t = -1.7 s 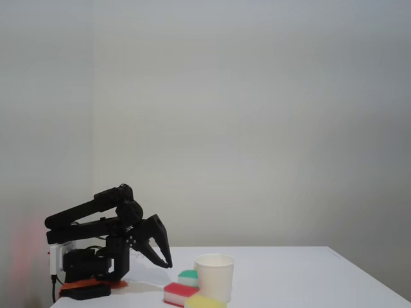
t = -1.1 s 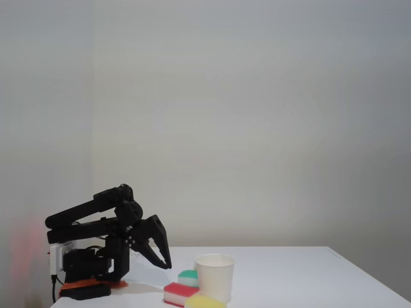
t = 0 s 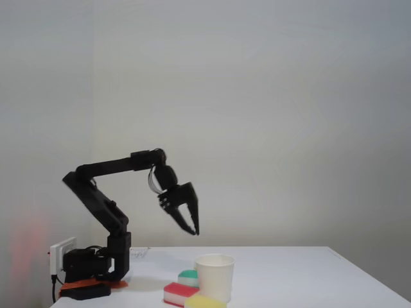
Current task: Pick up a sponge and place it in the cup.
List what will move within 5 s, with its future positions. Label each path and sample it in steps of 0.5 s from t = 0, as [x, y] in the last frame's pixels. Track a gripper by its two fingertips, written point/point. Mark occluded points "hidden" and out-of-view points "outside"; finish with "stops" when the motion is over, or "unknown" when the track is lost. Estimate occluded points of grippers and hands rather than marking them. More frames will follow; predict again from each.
yellow and white sponge: [207, 268] [207, 268] [207, 268] [207, 268] [207, 268] [207, 268] hidden [210, 260] [209, 243] [207, 227] [220, 238]
black robot gripper: [194, 234]/[198, 234] [194, 242]/[204, 240] [194, 249]/[209, 247] [193, 257]/[215, 253] [188, 263]/[218, 257] [193, 269]/[222, 263] [202, 267]/[219, 263] [208, 259]/[215, 258] [205, 244]/[213, 243] [202, 228]/[211, 229] [214, 238]/[224, 239]

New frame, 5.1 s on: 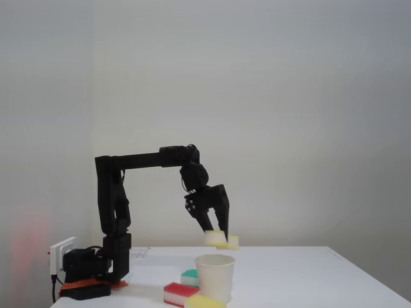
yellow and white sponge: [222, 240] [220, 249] [217, 258] [215, 266] stops
black robot gripper: [216, 241]/[227, 241] [207, 244]/[226, 242] [198, 247]/[225, 243] [191, 248]/[221, 243] [187, 246]/[205, 243] [183, 244]/[189, 243] [177, 255]/[181, 255] [171, 270]/[175, 270] [169, 276]/[172, 276] stops

